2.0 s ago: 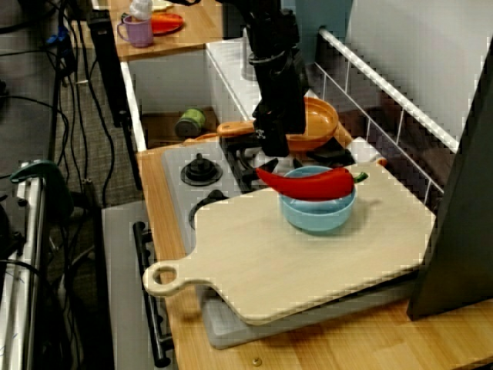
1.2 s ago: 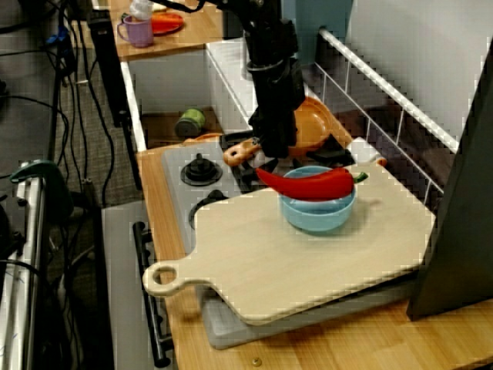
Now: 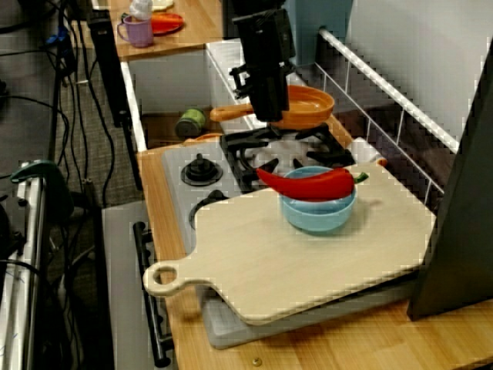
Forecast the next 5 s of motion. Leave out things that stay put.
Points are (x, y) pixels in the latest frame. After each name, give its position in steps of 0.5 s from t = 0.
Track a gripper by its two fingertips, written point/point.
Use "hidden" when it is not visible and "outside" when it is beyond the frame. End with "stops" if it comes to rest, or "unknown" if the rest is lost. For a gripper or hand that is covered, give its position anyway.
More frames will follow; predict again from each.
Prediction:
orange frying pan: (286, 109) (286, 110) (276, 116) (276, 122) (277, 127) (279, 132) (283, 136) stops
black robot gripper: (270, 120)/(280, 112) (269, 122)/(278, 114) (257, 133)/(266, 123) (258, 140)/(267, 131) (259, 147)/(268, 139) (263, 150)/(272, 142) (268, 150)/(277, 142) (265, 149)/(288, 129) (276, 138)/(304, 114) (303, 131)/(327, 103) (328, 146)/(345, 111)

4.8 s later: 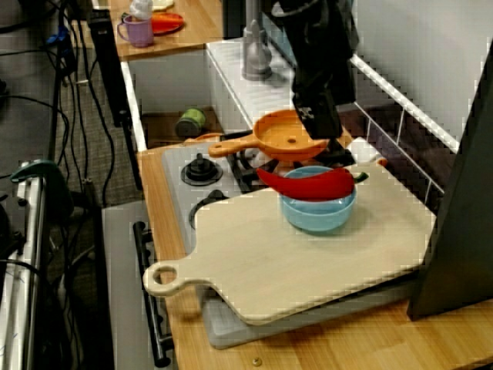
black robot gripper: (327, 138)/(345, 103) (329, 159)/(346, 124) (325, 178)/(343, 143) (316, 191)/(334, 156) (315, 190)/(331, 155) (318, 188)/(331, 154) (318, 197)/(331, 161) (318, 201)/(331, 165) (318, 203)/(331, 166) (318, 206)/(331, 170) (318, 210)/(331, 174)

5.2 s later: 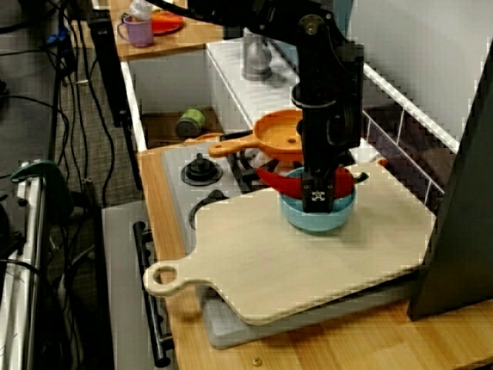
red chili pepper: (313, 185) (317, 182) (314, 164) (309, 129) (296, 119) (280, 109) (264, 99) (263, 103) (271, 116) (280, 129) (282, 132)
black robot gripper: (318, 212)/(331, 176) (317, 208)/(325, 186) (313, 187)/(322, 167) (307, 148)/(316, 128) (294, 136)/(303, 117) (278, 126)/(287, 108) (263, 117)/(271, 98) (259, 115)/(267, 94) (263, 119)/(270, 95) (267, 123)/(274, 95) (275, 129)/(283, 101)

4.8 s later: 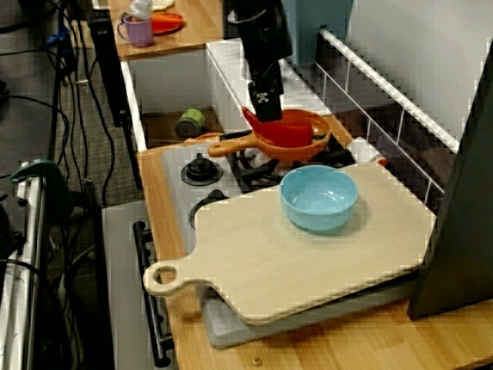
light blue bowl: (319, 198) (319, 198) (319, 198) (319, 198) (319, 198) (319, 198) (319, 198) (319, 198) (313, 198) (298, 197) (287, 196)
black robot gripper: (270, 120)/(277, 93) (282, 141)/(293, 114) (291, 152)/(305, 123) (300, 162)/(311, 131) (317, 168)/(325, 136) (347, 171)/(351, 139) (377, 187)/(378, 154) (384, 200)/(384, 166) (374, 209)/(377, 174) (354, 209)/(358, 174) (339, 203)/(344, 169)

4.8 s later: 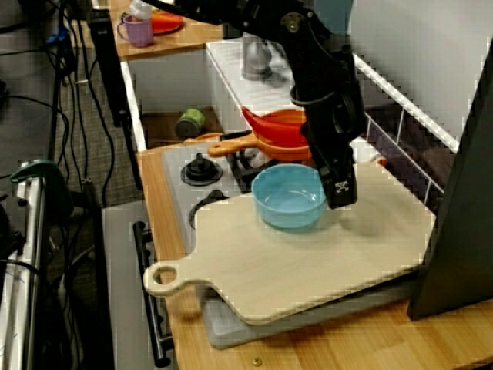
light blue bowl: (290, 196) (282, 195) (275, 195) stops
black robot gripper: (342, 206)/(347, 171) (335, 200)/(341, 165) (329, 193)/(336, 160) (321, 168)/(328, 137) (302, 156)/(312, 129) (294, 157)/(306, 137) (287, 157)/(300, 144) (279, 158)/(294, 151) (275, 171)/(290, 166) (272, 187)/(288, 182) (269, 203)/(285, 199)

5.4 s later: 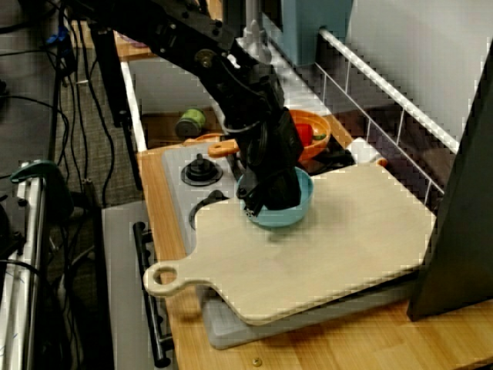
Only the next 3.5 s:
light blue bowl: (275, 195) (293, 194) (314, 197) (334, 196) (345, 193) (347, 193) (344, 193) (339, 192)
black robot gripper: (276, 210)/(292, 204) (300, 208)/(316, 202) (323, 212)/(338, 204) (343, 212)/(358, 204) (355, 208)/(369, 201) (352, 208)/(365, 200) (324, 199)/(337, 193) (293, 184)/(308, 177)

